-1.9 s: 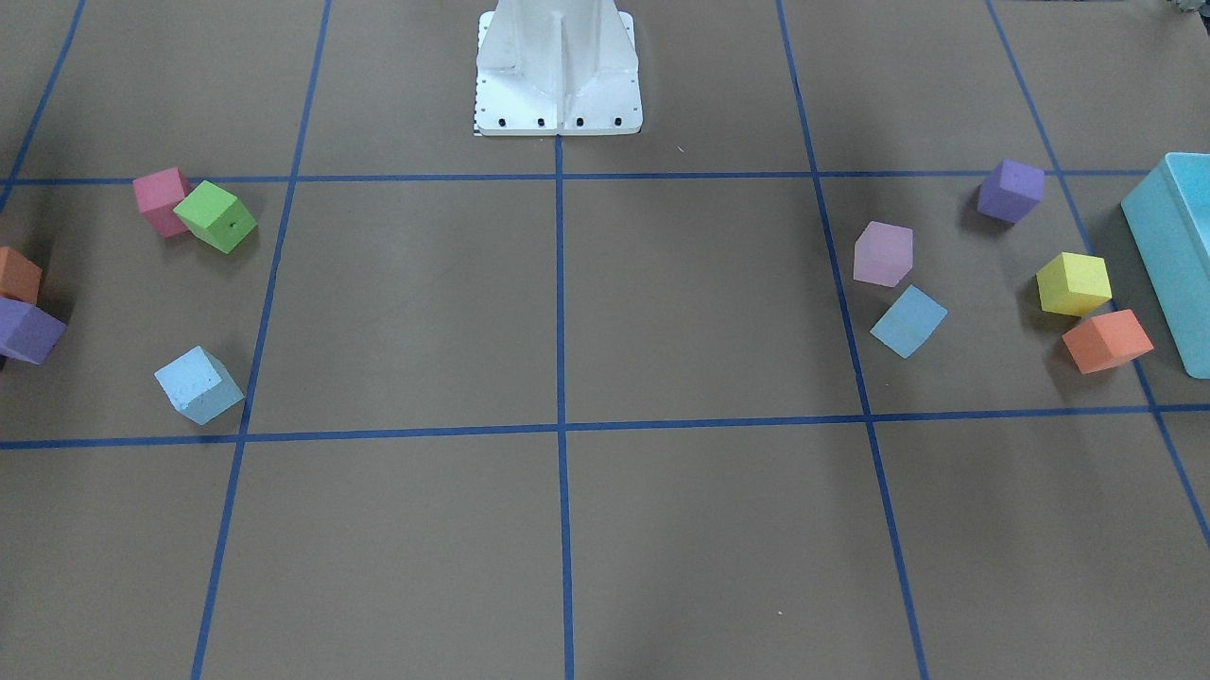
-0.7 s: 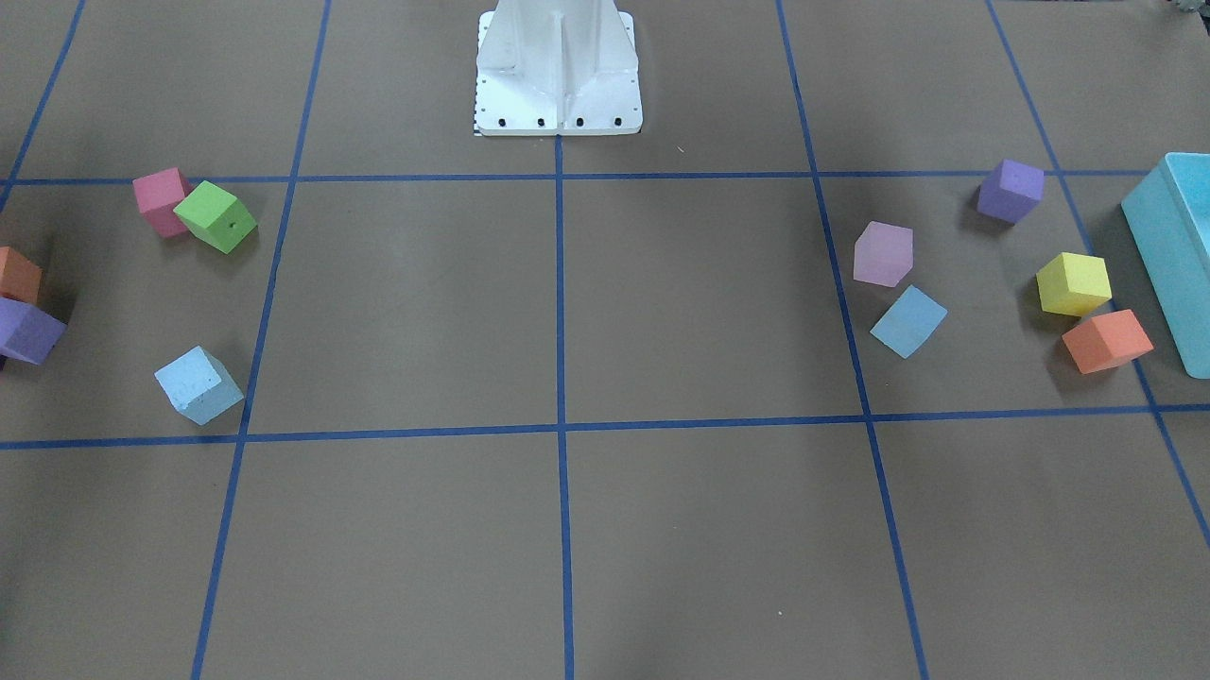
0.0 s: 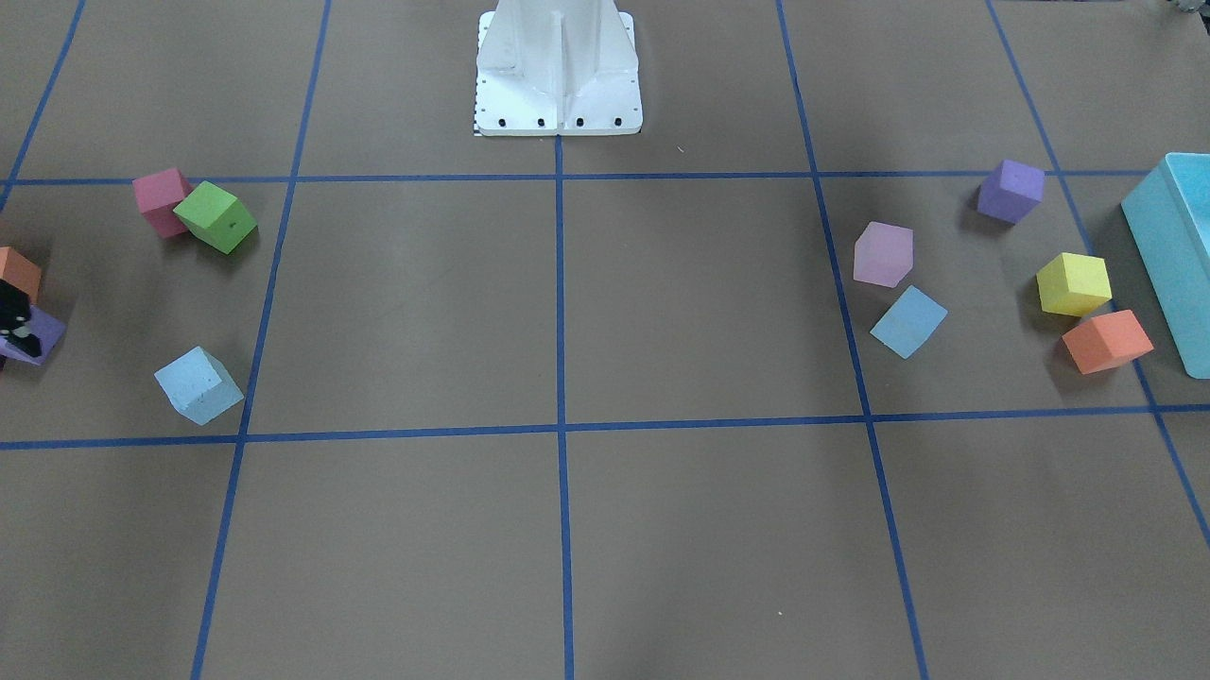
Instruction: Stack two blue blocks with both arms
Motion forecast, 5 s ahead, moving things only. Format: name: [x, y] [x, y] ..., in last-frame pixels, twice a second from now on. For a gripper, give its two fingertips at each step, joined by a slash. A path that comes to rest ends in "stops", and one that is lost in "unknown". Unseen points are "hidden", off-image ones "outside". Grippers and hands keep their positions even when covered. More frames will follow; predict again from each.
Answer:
light blue block: [199, 385] [199, 385] [199, 385] [199, 385] [214, 387] [235, 388] [286, 378] [399, 346] [511, 313] [554, 298] [554, 295]
robot's right gripper: [43, 358]/outside [190, 384]/[111, 426] [209, 386]/[133, 424] [225, 381]/[153, 417] [219, 386]/[171, 410] [243, 388]/[200, 407] [360, 374]/[314, 381] [524, 318]/[481, 319] [578, 307]/[538, 306] [580, 301]/[540, 302] [595, 301]/[529, 304]

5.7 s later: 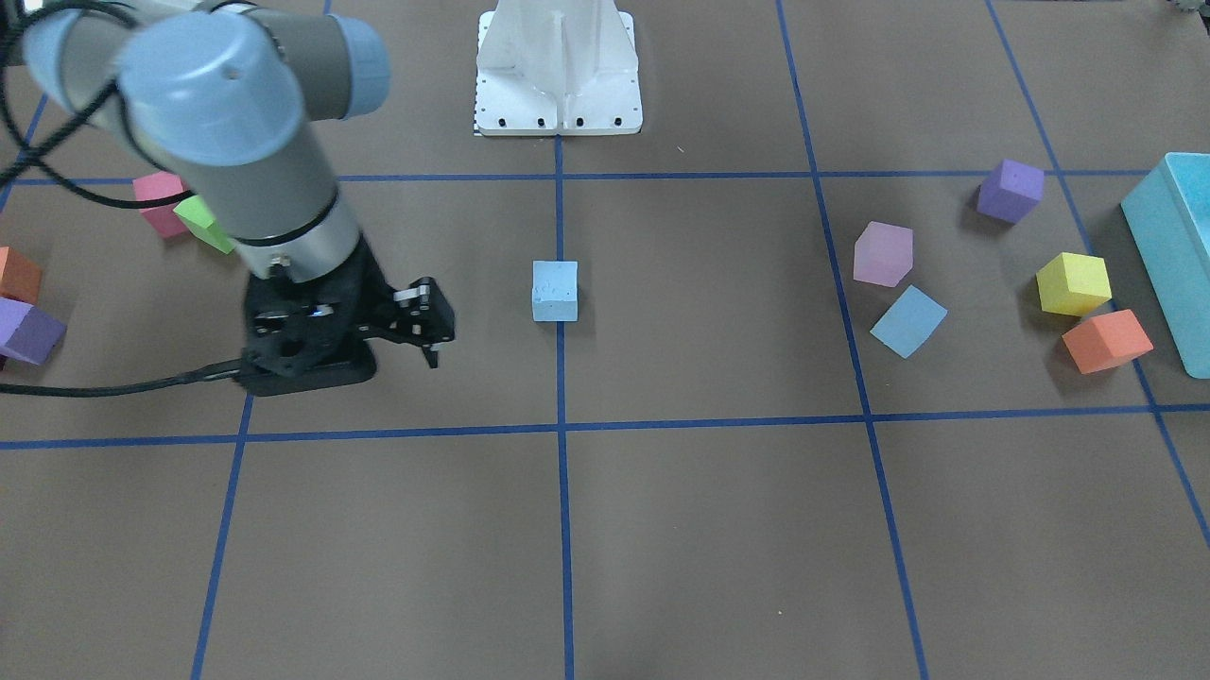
light blue block: [909, 321] [909, 321] [909, 321] [909, 321] [909, 321] [908, 325] [904, 334] [900, 343] stops
robot's left gripper: outside outside [1150, 290]/[1094, 296] [1034, 294]/[979, 311] [964, 284]/[913, 306] [942, 286]/[895, 312] [928, 297]/[882, 325] [919, 298]/[872, 324] [914, 288]/[866, 313] [915, 310]/[867, 337] [923, 332]/[876, 362]
robot's right gripper: [408, 371]/[312, 386] [91, 407]/outside outside outside outside outside outside stops

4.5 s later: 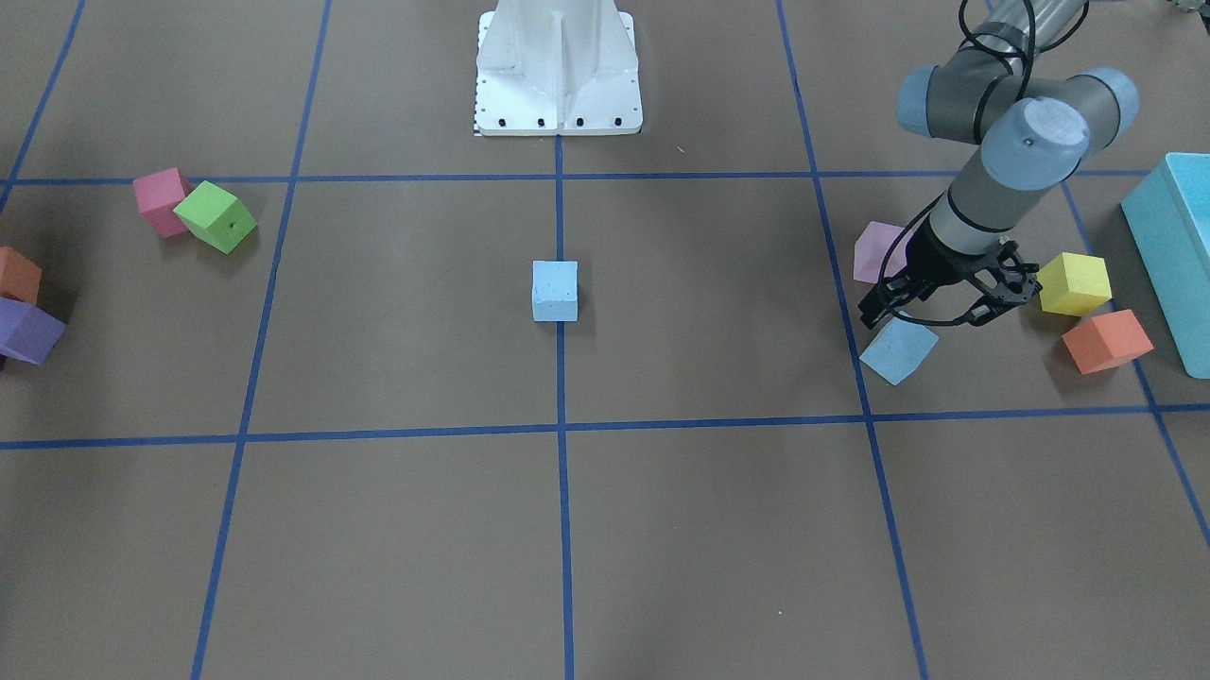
light blue block: [898, 348] [898, 348] [896, 347] [891, 345] [767, 336] [653, 327] [602, 318] [580, 293] [561, 271] [557, 266] [553, 260]
robot's left gripper: [914, 306]/[866, 333] [922, 332]/[875, 361] [925, 336]/[880, 365] [905, 341]/[874, 359] [827, 343]/[788, 358] [679, 330]/[632, 337] [612, 317]/[565, 317] [589, 291]/[544, 289] [583, 281]/[540, 279] [575, 273]/[533, 270] [577, 271]/[525, 266]

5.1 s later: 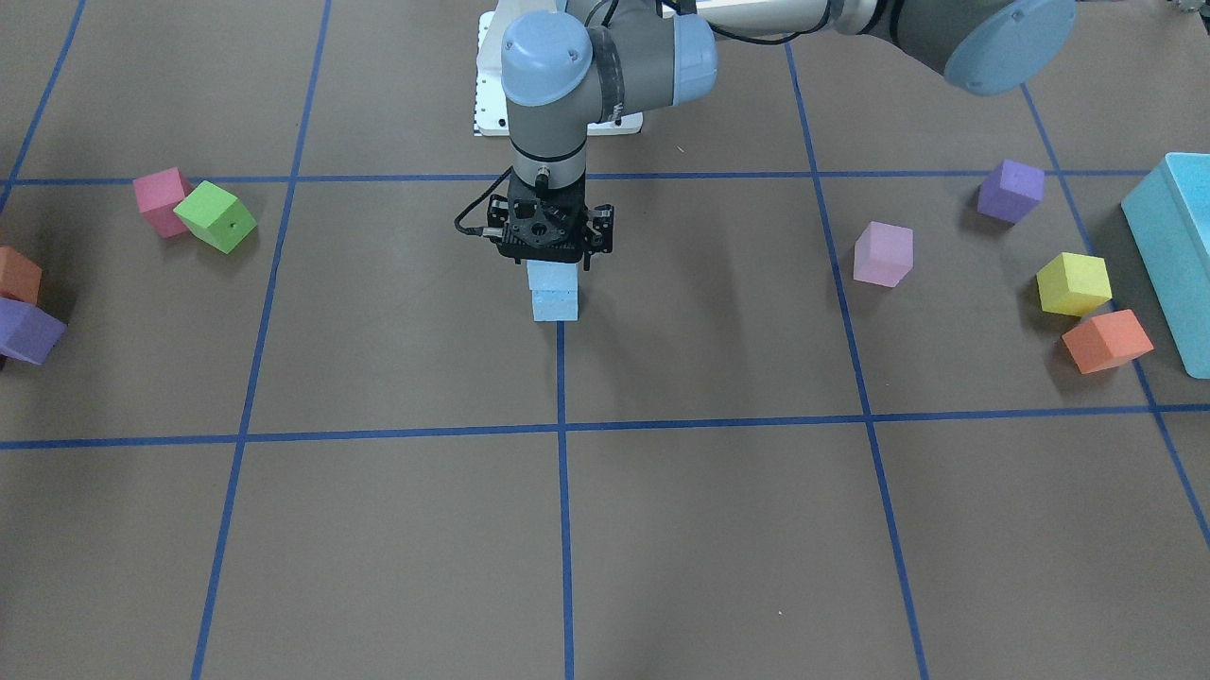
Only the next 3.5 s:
robot's left gripper: [581, 269]/[521, 264] [610, 259]/[535, 250] [842, 307]/[758, 289] [1147, 316]/[1059, 300] outside/[1201, 260] outside stops

